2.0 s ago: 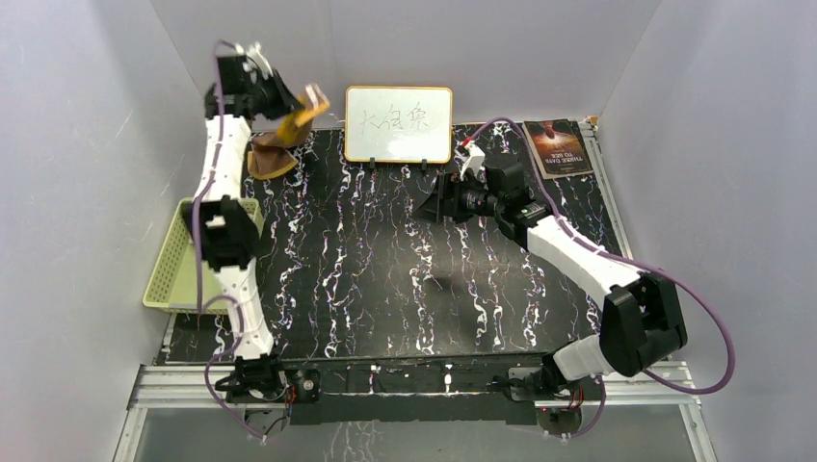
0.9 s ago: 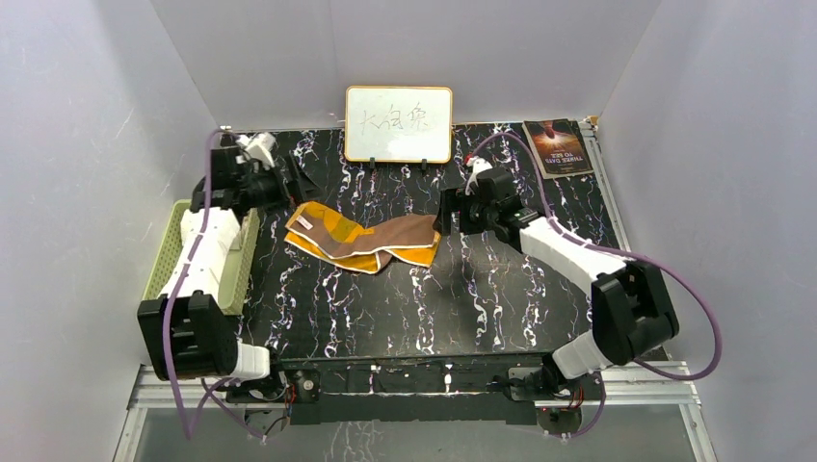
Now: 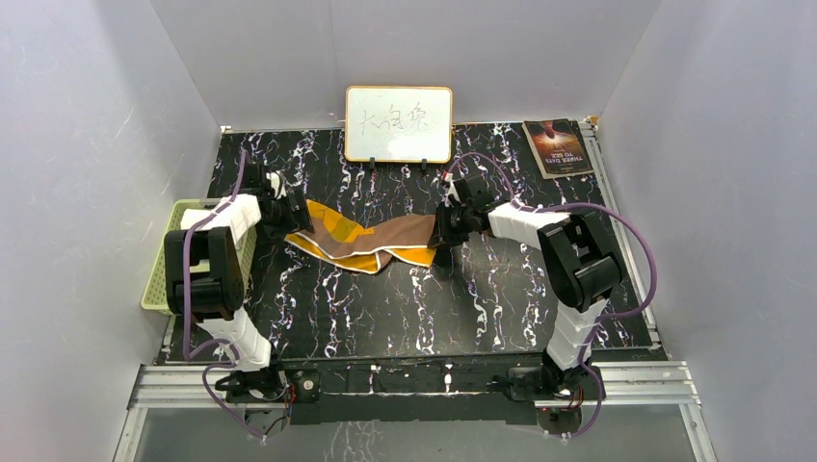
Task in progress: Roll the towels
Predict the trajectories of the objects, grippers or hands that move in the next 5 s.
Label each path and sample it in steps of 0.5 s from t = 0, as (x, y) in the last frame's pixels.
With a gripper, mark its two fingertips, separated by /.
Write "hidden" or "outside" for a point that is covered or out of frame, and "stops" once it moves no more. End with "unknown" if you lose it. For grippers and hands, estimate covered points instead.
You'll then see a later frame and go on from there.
orange and brown bear towel: (361, 239) (368, 239) (373, 240) (378, 240) (384, 241) (385, 243) (386, 244) (386, 244) (385, 244) (384, 243) (369, 167)
robot's left gripper: (282, 241)/(313, 230) (280, 224)/(310, 212) (287, 222)/(309, 213) (292, 231)/(308, 223) (300, 243)/(305, 239) (290, 247)/(305, 239) (287, 265)/(309, 253) (293, 263)/(306, 256) (290, 259)/(298, 254) (291, 251)/(292, 250) (251, 129)/(253, 129)
robot's right gripper: (429, 245)/(431, 245) (444, 231)/(446, 231) (452, 232)/(453, 232) (456, 229)/(457, 229) (460, 231)/(461, 231) (461, 228)/(463, 228) (462, 230)/(463, 230) (462, 230)/(463, 230) (462, 230)/(463, 230) (462, 230)/(463, 230) (465, 161)/(467, 161)

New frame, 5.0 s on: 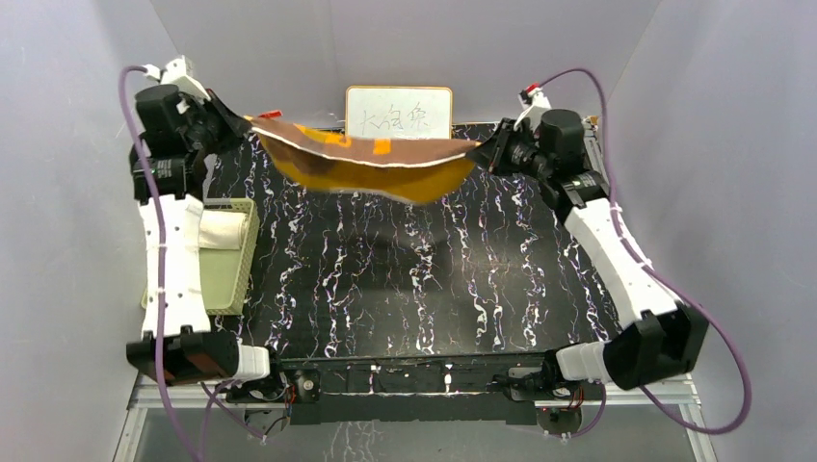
orange and brown bear towel: (368, 162) (380, 234) (383, 232) (386, 230) (389, 227) (392, 230) stops
robot's left gripper: (247, 123)/(249, 123) (240, 211)/(241, 210) (294, 255)/(295, 254) (287, 196)/(299, 189) (314, 222)/(317, 220) (316, 268)/(323, 263) (293, 180)/(313, 174) (281, 188)/(302, 186) (294, 194)/(313, 196) stops
robot's right gripper: (467, 155)/(468, 155) (494, 197)/(495, 196) (465, 246)/(466, 247) (462, 191)/(471, 196) (440, 213)/(441, 213) (466, 266)/(467, 267) (463, 171)/(481, 174) (468, 188)/(483, 190) (476, 190)/(490, 191) (477, 198)/(492, 197) (486, 193)/(487, 193)

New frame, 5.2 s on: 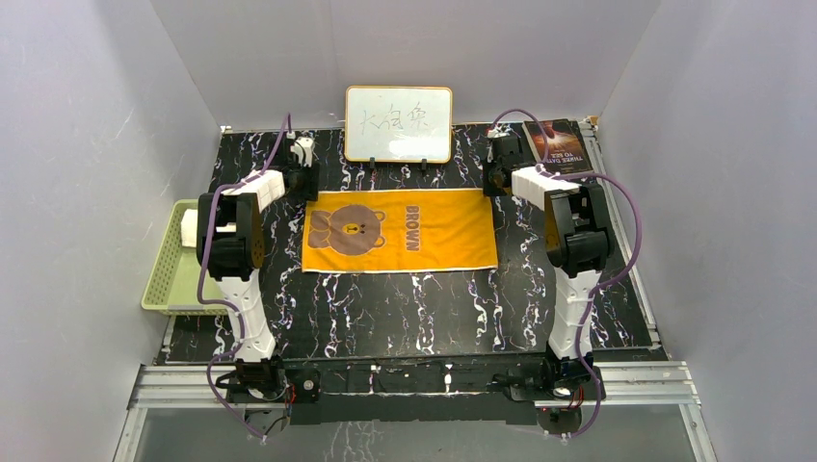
robot's left gripper: (298, 194)/(315, 196) (312, 194)/(313, 195) (297, 181)/(315, 182) (306, 192)/(324, 196) (317, 194)/(318, 194) (310, 158)/(312, 158) (313, 209)/(315, 209) (310, 216)/(315, 216) (283, 195)/(315, 194) (333, 206)/(334, 205) (318, 228)/(319, 227)
robot's right gripper: (487, 192)/(488, 192) (487, 192)/(488, 192) (487, 189)/(488, 189) (486, 190)/(487, 190) (485, 190)/(487, 190) (484, 157)/(485, 157) (492, 193)/(494, 193) (492, 221)/(494, 222) (494, 194)/(508, 196) (454, 206)/(454, 207) (477, 221)/(478, 222)

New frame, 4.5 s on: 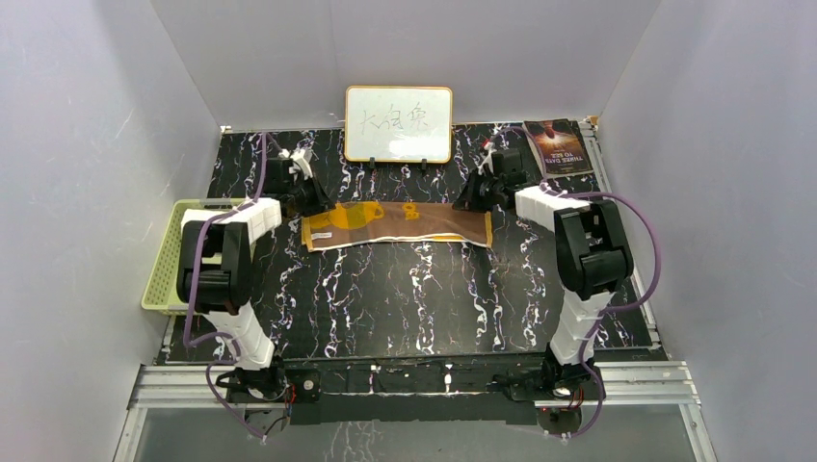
robot's left gripper: (333, 205)/(334, 204) (319, 228)/(320, 227) (297, 227)/(309, 221) (313, 262)/(326, 254) (316, 250)/(324, 244) (315, 231)/(316, 230) (313, 215)/(314, 215) stops
robot's right gripper: (454, 205)/(455, 205) (477, 222)/(478, 222) (484, 220)/(485, 220) (487, 220)/(488, 221) (489, 220)/(490, 221) (490, 220)/(491, 220) (491, 222)/(497, 225) (491, 247)/(499, 251) (485, 245)/(493, 249) (489, 239)/(497, 243) (492, 243)/(496, 244)

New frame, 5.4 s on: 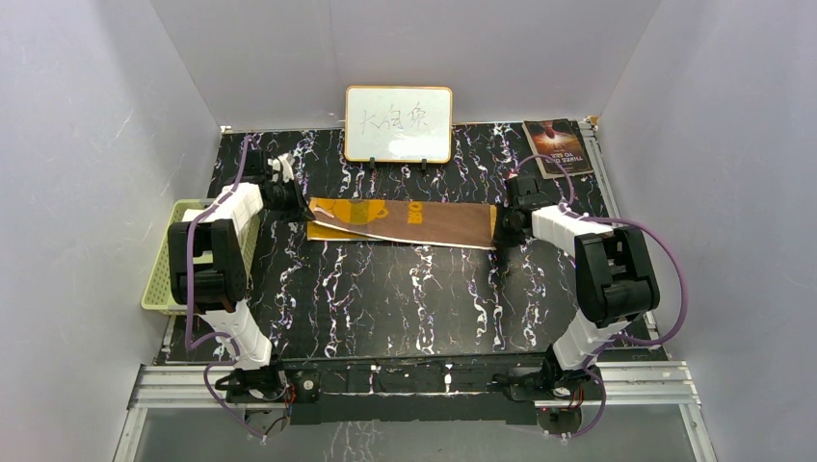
robot's left gripper: (312, 218)/(313, 218) (304, 195)/(306, 195) (305, 175)/(306, 174) (308, 212)/(309, 212) (305, 208)/(306, 208) (305, 220)/(306, 219) (307, 232)/(308, 231) (305, 228)/(307, 228) (303, 230)/(305, 229) (302, 234)/(306, 233) (285, 219)/(307, 210)
robot's right gripper: (494, 243)/(495, 244) (494, 203)/(496, 204) (491, 180)/(492, 181) (491, 213)/(492, 213) (491, 212)/(493, 213) (494, 217)/(495, 217) (494, 225)/(496, 226) (495, 225)/(496, 225) (495, 225)/(496, 226) (494, 234)/(499, 235) (499, 218)/(506, 220)

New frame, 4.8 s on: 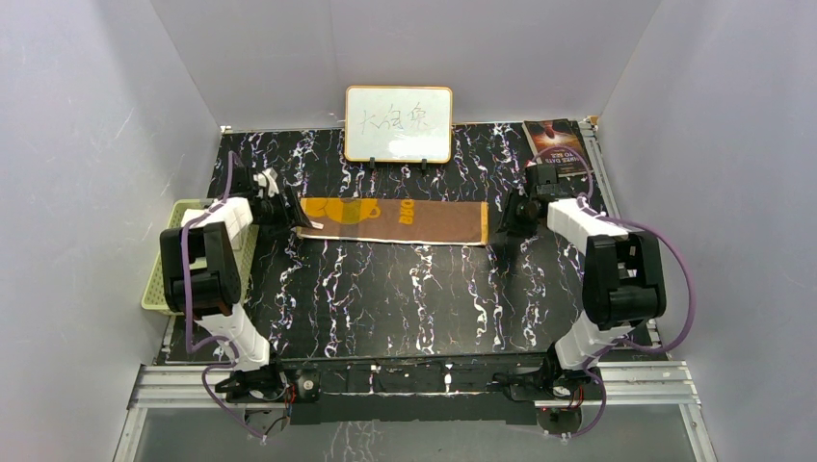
orange and brown bear towel: (393, 221) (393, 221) (396, 222) (408, 227) (418, 231) (423, 231) (423, 231) (423, 231) (423, 232) (413, 234) (396, 235)
robot's left gripper: (290, 234)/(310, 224) (301, 189)/(309, 186) (315, 219)/(316, 219) (330, 244)/(331, 243) (323, 226)/(326, 224) (289, 207)/(304, 200) (299, 229)/(313, 222) (317, 246)/(330, 239) (333, 248)/(338, 246) (326, 246)/(328, 246) (303, 237)/(305, 237)
robot's right gripper: (497, 230)/(507, 233) (470, 195)/(472, 195) (463, 223)/(464, 223) (486, 220)/(487, 221) (497, 215)/(497, 215) (502, 206)/(504, 207) (499, 197)/(507, 202) (493, 196)/(502, 200) (493, 192)/(501, 197) (485, 196)/(494, 200) (479, 201)/(488, 204)

